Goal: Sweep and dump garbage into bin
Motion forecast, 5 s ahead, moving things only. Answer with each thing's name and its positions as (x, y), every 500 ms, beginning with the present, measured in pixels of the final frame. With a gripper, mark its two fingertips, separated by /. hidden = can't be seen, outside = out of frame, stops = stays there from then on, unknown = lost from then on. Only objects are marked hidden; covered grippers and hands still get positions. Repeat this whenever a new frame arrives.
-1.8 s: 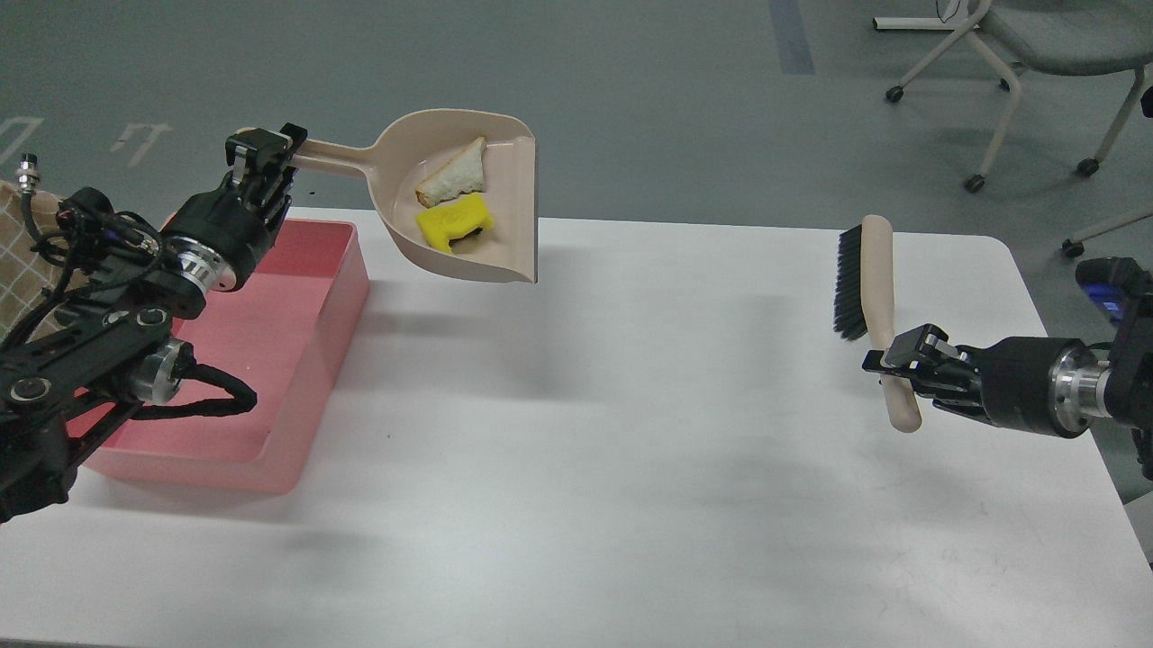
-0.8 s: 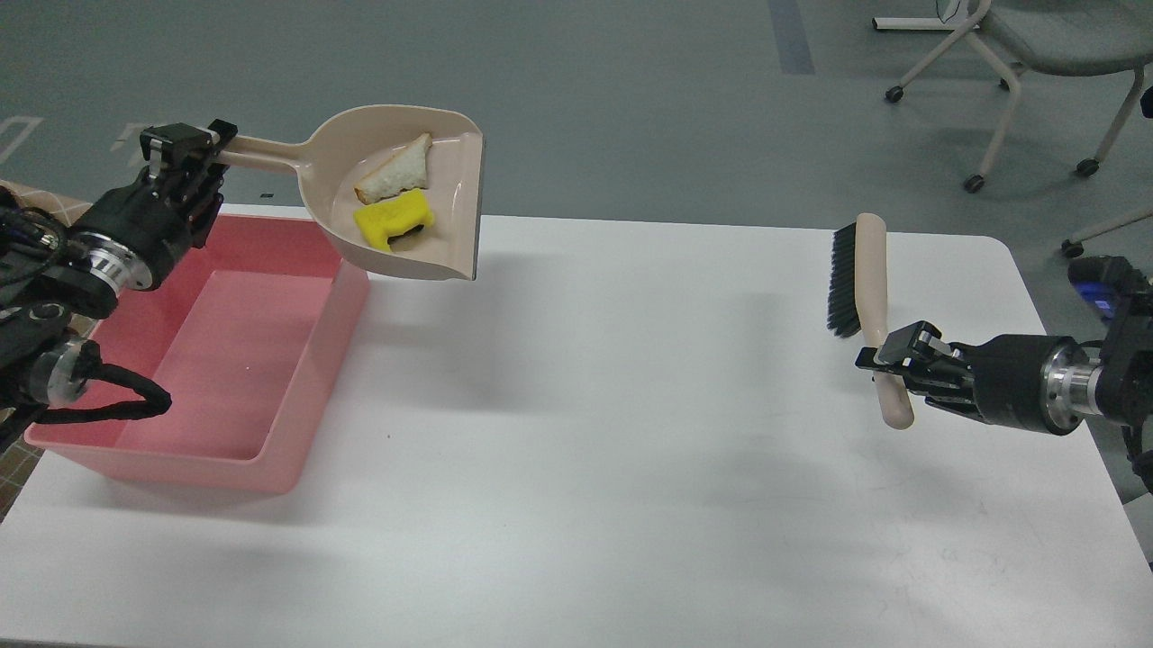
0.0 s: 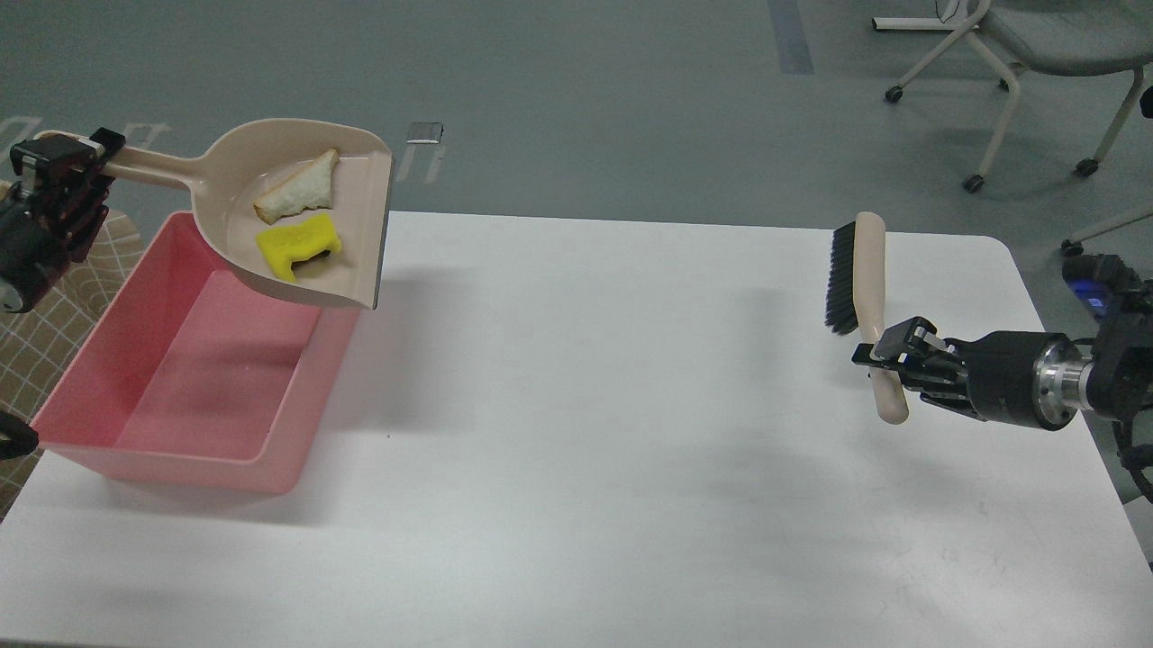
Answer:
beige dustpan: (277, 203) (218, 220) (161, 236) (136, 244) (111, 253) (96, 241) (102, 201) (205, 169) (308, 136) (411, 179) (489, 236)
triangular bread slice: (299, 187) (240, 205) (184, 222) (159, 229) (148, 243) (206, 277) (241, 329) stops
yellow sponge piece: (299, 245) (255, 264) (218, 285) (269, 320) (291, 340) stops
robot's left gripper: (121, 143)/(121, 143) (52, 153)/(52, 153) outside outside outside outside outside outside (142, 26)/(142, 26) (293, 90)/(293, 90) (420, 162)/(420, 162)

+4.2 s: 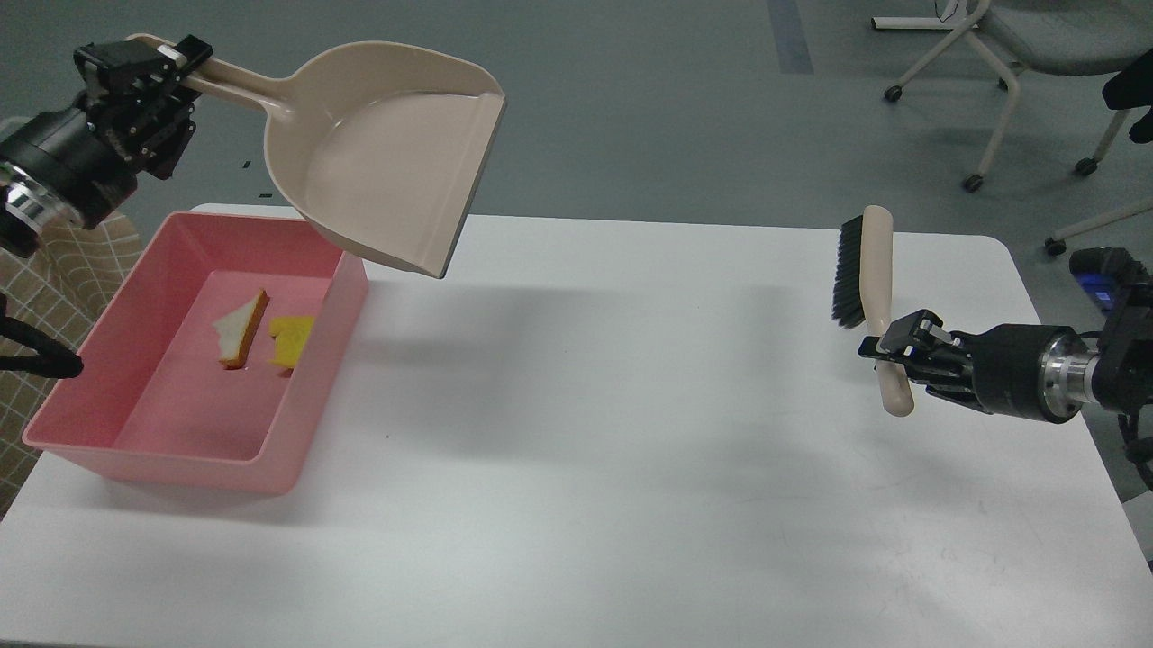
beige dustpan: (366, 146) (444, 203) (522, 260) (579, 302) (571, 307) (562, 326) (560, 336) stops
beige hand brush with black bristles: (874, 301) (876, 300) (878, 299) (880, 300) (881, 307) (883, 319) (899, 325) (918, 339) (919, 358) stops
robot's left gripper: (216, 57)/(216, 57) (349, 120)/(349, 120) (447, 186)/(447, 186) (474, 217)/(474, 217) (463, 233)/(463, 233) (455, 260)/(455, 260) (455, 268)/(455, 268) (458, 267)/(454, 277) (452, 258)/(441, 297) (455, 266)/(447, 312) (456, 271)/(448, 317)
robot's right gripper: (868, 353)/(869, 355) (868, 354)/(870, 356) (869, 353)/(871, 355) (872, 351)/(874, 353) (874, 358)/(877, 360) (876, 373)/(879, 375) (885, 377)/(887, 379) (912, 392)/(915, 394) (914, 408)/(917, 411) stops

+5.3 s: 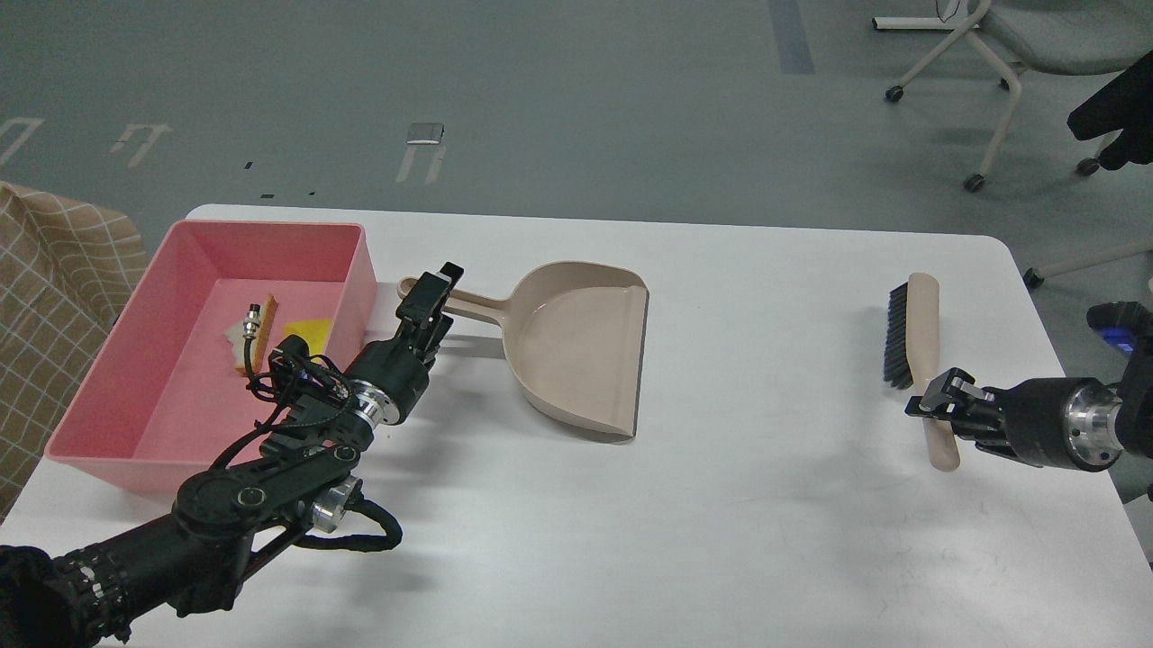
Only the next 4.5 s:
robot's left gripper: (459, 268)/(452, 314) (456, 268)/(450, 314) (456, 277)/(449, 323) (455, 282)/(449, 328) (445, 270)/(440, 317) (427, 236)/(424, 284) (447, 94)/(446, 148) outside outside outside
robot's right gripper: (912, 410)/(921, 417) (903, 410)/(915, 420) (891, 399)/(929, 430) (890, 392)/(931, 427) (895, 386)/(937, 419) (904, 326)/(954, 371) (927, 169)/(956, 233) outside/(974, 52) outside/(926, 12) outside/(801, 46)

